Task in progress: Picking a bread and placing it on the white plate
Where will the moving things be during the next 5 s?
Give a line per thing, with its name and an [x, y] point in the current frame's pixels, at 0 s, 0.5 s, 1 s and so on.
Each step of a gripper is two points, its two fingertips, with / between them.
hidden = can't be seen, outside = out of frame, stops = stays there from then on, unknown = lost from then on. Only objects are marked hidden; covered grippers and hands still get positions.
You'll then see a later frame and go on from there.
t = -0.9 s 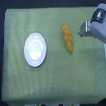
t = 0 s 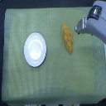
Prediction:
golden bread loaf: [67, 38] [67, 38] [67, 38] [67, 38] [67, 38] [67, 38] [67, 38] [67, 38] [67, 36] [68, 35] [63, 34]
robot gripper: [79, 34]/[92, 35] [70, 27]/[83, 28] [62, 27]/[74, 28] [61, 29]/[73, 30] [59, 31]/[71, 32] [60, 32]/[71, 33] [61, 33]/[71, 33] [63, 32]/[71, 33] [64, 31]/[70, 31] [64, 29]/[69, 29] [59, 27]/[64, 28]

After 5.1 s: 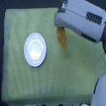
golden bread loaf: [61, 34] [42, 39] [37, 43] [33, 48] [32, 50] [33, 48] [33, 46] stops
robot gripper: [58, 27]/[63, 27] [39, 31]/[44, 31] [34, 36]/[40, 36] [30, 41]/[36, 41] [28, 43]/[35, 43] [26, 42]/[37, 42] [28, 38]/[42, 38] [34, 31]/[48, 32] [41, 27]/[56, 29] [56, 33]/[70, 34] [70, 39]/[85, 40]

